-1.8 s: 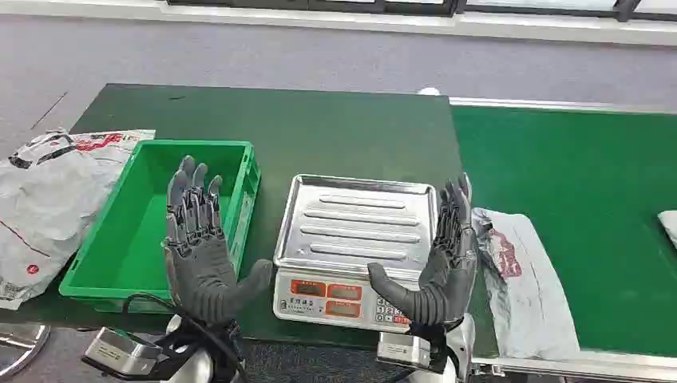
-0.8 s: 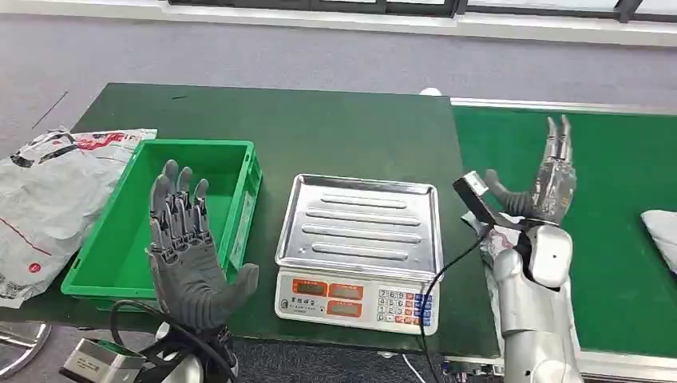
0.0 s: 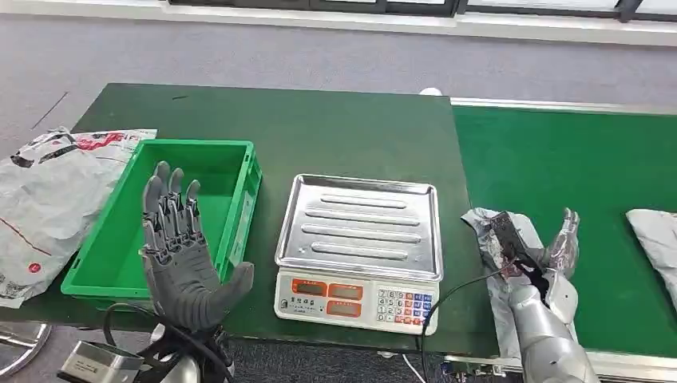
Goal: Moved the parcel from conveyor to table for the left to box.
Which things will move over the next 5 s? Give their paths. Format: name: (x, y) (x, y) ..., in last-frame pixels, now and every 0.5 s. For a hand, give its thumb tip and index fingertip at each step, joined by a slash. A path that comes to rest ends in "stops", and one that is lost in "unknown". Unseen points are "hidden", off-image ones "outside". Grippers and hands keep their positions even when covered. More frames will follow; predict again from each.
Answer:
small grey parcel bag with red print: (525, 283) (523, 283) (522, 283) (522, 283) (524, 269) (524, 244) (521, 235) (512, 198) (480, 167) (379, 172) (314, 207)
grey parcel bag with red logo and stripe: (664, 267) (662, 272) (659, 277) (656, 280) (650, 280) (642, 280) (634, 280) (627, 280) (620, 280) (611, 279) (603, 279)
left robot hand: (246, 264)/(196, 182) (247, 265)/(195, 184) (247, 265)/(194, 187) (250, 266)/(196, 189) (252, 268)/(199, 191) (249, 270)/(197, 193) (249, 271)/(196, 193) (253, 264)/(202, 185) (257, 259)/(208, 179) (262, 256)/(213, 175) (268, 256)/(220, 175)
right robot hand: (518, 233)/(568, 210) (520, 243)/(564, 232) (522, 254)/(561, 255) (525, 260)/(558, 268) (534, 250)/(564, 254) (548, 231)/(579, 229) (550, 225)/(587, 222) (539, 196)/(582, 192) (509, 167)/(555, 162) (416, 154)/(450, 144) (339, 174)/(363, 156)

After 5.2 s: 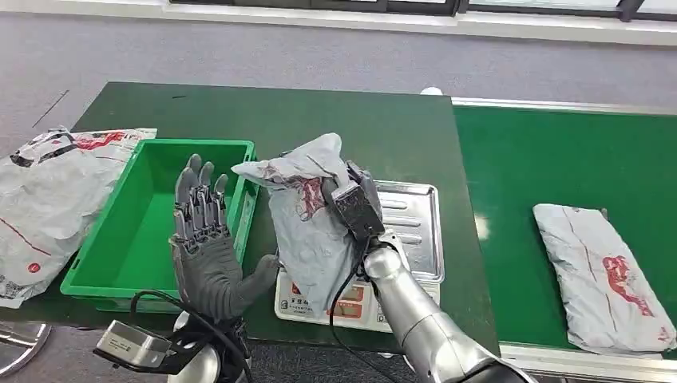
small grey parcel bag with red print: (311, 217) (313, 220) (319, 222) (324, 222) (325, 222) (329, 223) (333, 224) (336, 221) (339, 215) (322, 195) (213, 149)
grey parcel bag with red logo and stripe: (600, 278) (590, 278) (581, 277) (570, 276) (559, 276) (547, 275) (536, 274) (529, 273) (525, 272) stops
left robot hand: (271, 257)/(223, 176) (273, 259)/(227, 176) (271, 260)/(227, 177) (273, 259)/(229, 178) (294, 253)/(254, 177) (332, 250)/(304, 178) (370, 246)/(353, 179) (382, 234)/(371, 180) (376, 217)/(368, 179) (338, 176)/(324, 154) (199, 120)/(171, 105)
right robot hand: (327, 183)/(350, 164) (322, 191)/(341, 157) (343, 192)/(374, 145) (402, 212)/(468, 125) (452, 247)/(557, 132) (478, 272)/(607, 172) (504, 298)/(656, 212) (519, 310)/(675, 230) (527, 312)/(675, 235) (533, 314)/(675, 238) (549, 321)/(675, 247)

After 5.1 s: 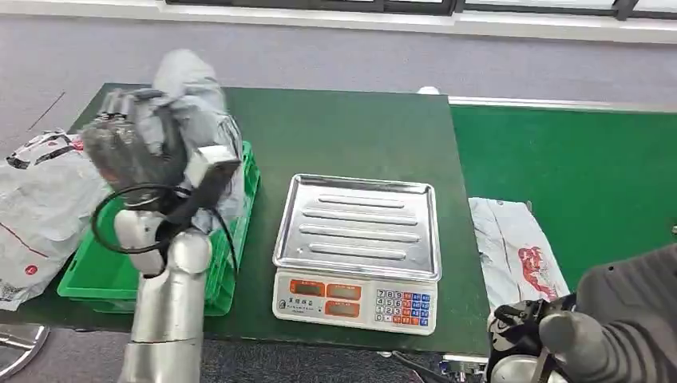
small grey parcel bag with red print: (188, 140) (122, 162) (123, 180) (157, 193) (184, 203) (196, 209) stops
long grey parcel bag with faded red print: hidden (673, 229) (670, 237) (669, 246) (667, 253) (665, 259) (662, 264) (660, 269) (656, 272) (652, 274) (647, 276)
left robot hand: (169, 110)/(137, 95) (85, 128)/(44, 114) (106, 142)/(78, 128) (146, 153)/(117, 134) (178, 161)/(134, 126) (191, 169)/(126, 117) (204, 180)/(125, 125) (217, 190)/(124, 132) (236, 216)/(148, 159) (255, 241)/(173, 185) (260, 246)/(181, 190)
right robot hand: (552, 323)/(675, 249) (548, 317)/(675, 252) (561, 325)/(675, 268) (571, 329)/(675, 277) (570, 329)/(675, 276) (562, 316)/(668, 263) (531, 252)/(631, 200) (500, 187)/(593, 138) (517, 211)/(602, 175) (534, 234)/(610, 212) (529, 253)/(583, 238)

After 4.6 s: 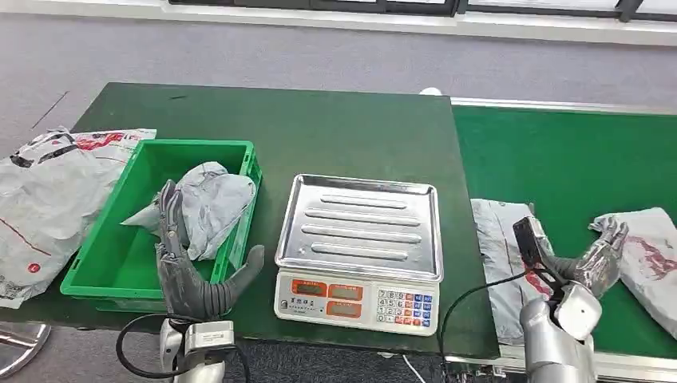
grey parcel bag with red logo and stripe: (523, 272) (519, 271) (517, 270) (520, 262) (534, 234) (555, 192) (519, 184) (483, 176) (427, 183) (388, 191) (362, 223)
long grey parcel bag with faded red print: (652, 275) (646, 276) (640, 276) (632, 277) (626, 278) (618, 278) (610, 279) (602, 279) (591, 279) (583, 279) (573, 279)
left robot hand: (259, 246)/(178, 190) (260, 246)/(182, 190) (261, 246)/(185, 190) (262, 246)/(185, 190) (262, 245)/(185, 189) (260, 245)/(183, 190) (264, 247)/(191, 192) (269, 250)/(198, 194) (272, 248)/(205, 191) (277, 246)/(213, 188) (278, 246)/(214, 187)
right robot hand: (537, 239)/(611, 219) (527, 256)/(576, 243) (519, 270)/(546, 263) (524, 267)/(547, 260) (543, 244)/(570, 238) (566, 221)/(605, 219) (532, 211)/(569, 208) (499, 200)/(533, 198) (446, 199)/(477, 195) (409, 202)/(437, 198) (401, 212)/(417, 185)

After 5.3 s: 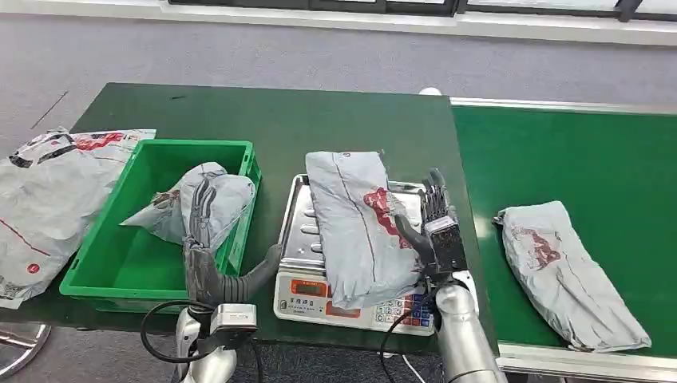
grey parcel bag with red logo and stripe: (366, 227) (367, 229) (367, 229) (367, 229) (367, 231) (365, 236) (352, 232) (297, 192) (211, 145) (117, 156) (121, 191)
long grey parcel bag with faded red print: (567, 278) (556, 278) (545, 277) (533, 277) (525, 276) stops
left robot hand: (278, 246)/(214, 187) (301, 227)/(246, 161) (334, 230)/(297, 165) (367, 233)/(347, 170) (384, 236)/(375, 183) (377, 238)/(369, 208) (370, 232)/(361, 211) (318, 193)/(303, 175) (228, 149)/(208, 135) (132, 155)/(109, 142) (141, 182)/(121, 171)
right robot hand: (399, 217)/(426, 182) (438, 202)/(534, 149) (464, 243)/(589, 175) (490, 283)/(643, 201) (507, 306)/(675, 216) (510, 302)/(675, 215) (504, 278)/(674, 194) (504, 258)/(673, 183) (509, 250)/(673, 187) stops

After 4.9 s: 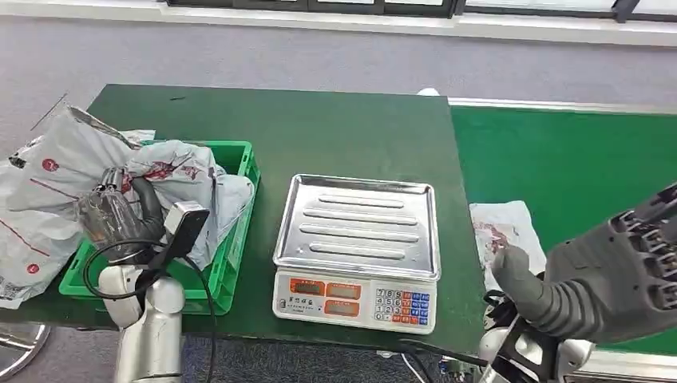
grey parcel bag with red logo and stripe: (120, 188) (129, 204) (138, 216) (148, 226) stops
left robot hand: (140, 180)/(118, 169) (148, 190)/(131, 180) (149, 194)/(91, 175) (129, 193)/(25, 171) (129, 234)/(51, 181) (141, 292)/(109, 179) (166, 310)/(160, 169) (182, 310)/(179, 168) (184, 311)/(184, 167) (189, 315)/(188, 170) (195, 320)/(187, 173)
right robot hand: (508, 253)/(674, 190) (506, 248)/(672, 182) (486, 236)/(646, 160) (472, 222)/(622, 144) (469, 184)/(567, 132) (477, 194)/(557, 153) (517, 229)/(594, 205) (534, 258)/(598, 251) (522, 272)/(558, 268) (516, 271)/(545, 269) (512, 269)/(535, 267)

